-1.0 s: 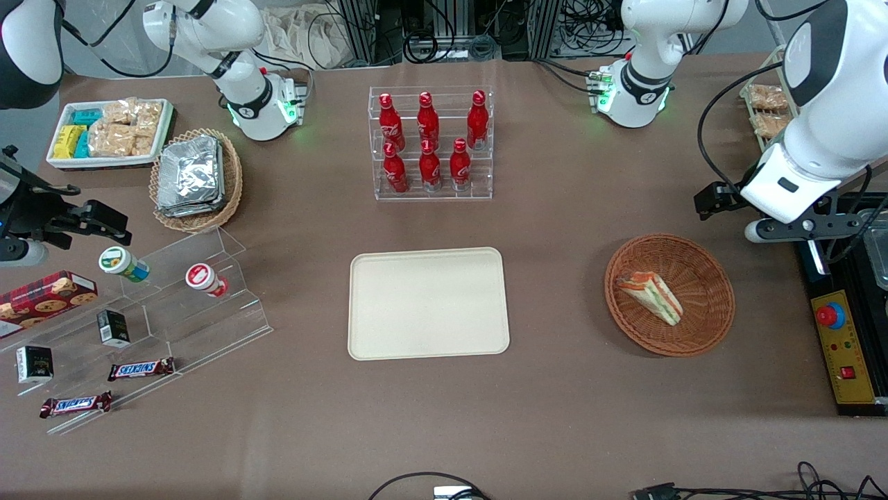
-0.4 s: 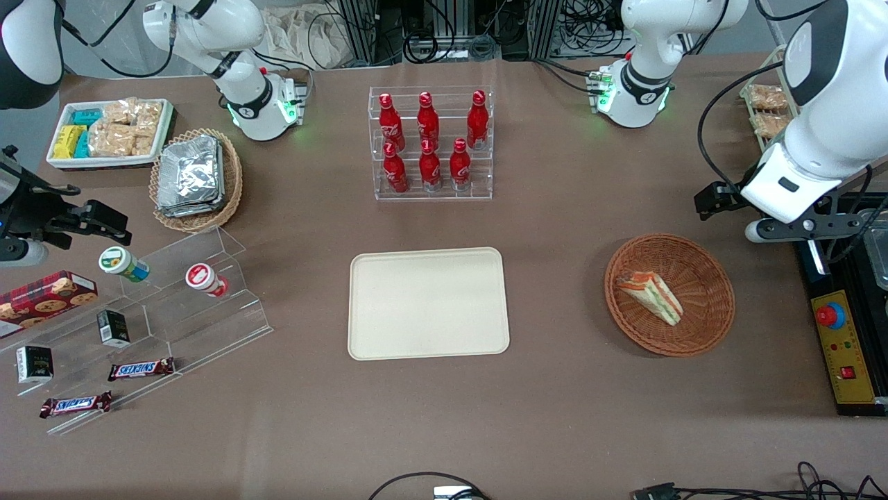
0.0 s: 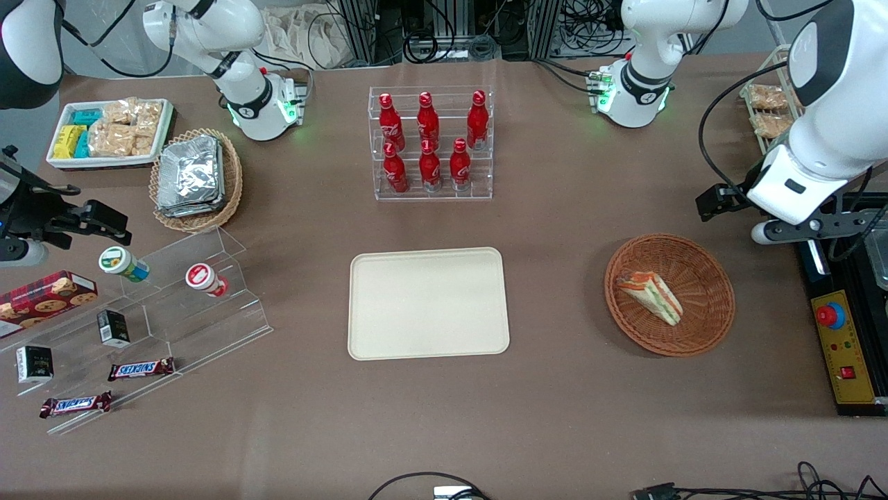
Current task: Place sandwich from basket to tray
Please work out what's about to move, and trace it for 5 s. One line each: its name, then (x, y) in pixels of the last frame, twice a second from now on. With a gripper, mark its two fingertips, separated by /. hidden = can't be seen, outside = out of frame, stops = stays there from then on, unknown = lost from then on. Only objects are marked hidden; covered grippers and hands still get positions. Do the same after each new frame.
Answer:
right gripper: (738, 208)/(774, 207) (738, 227)/(770, 219) (705, 275)/(730, 259) (665, 306)/(687, 286) (648, 306)/(669, 288) (651, 303)/(665, 291) (667, 293)/(684, 283) (653, 288)/(672, 285) (575, 289)/(593, 287) (503, 291)/(519, 289) (482, 292)/(498, 290)

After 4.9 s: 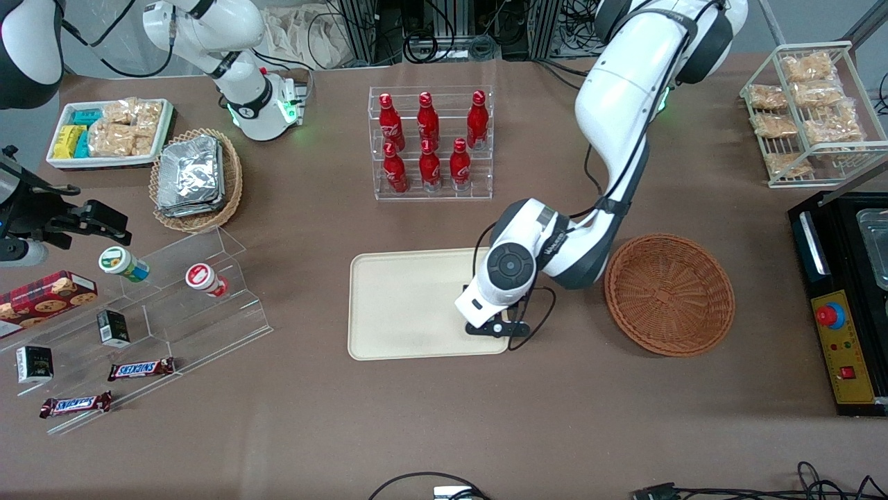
right gripper: (484, 292)/(501, 290) (475, 292)/(491, 290) (475, 292)/(491, 290) (476, 292)/(498, 291) (477, 293)/(505, 291) (533, 277)/(564, 277) (618, 253)/(651, 254) (703, 228)/(737, 231) (731, 219)/(766, 220) (746, 216)/(780, 214) (760, 214)/(794, 211)

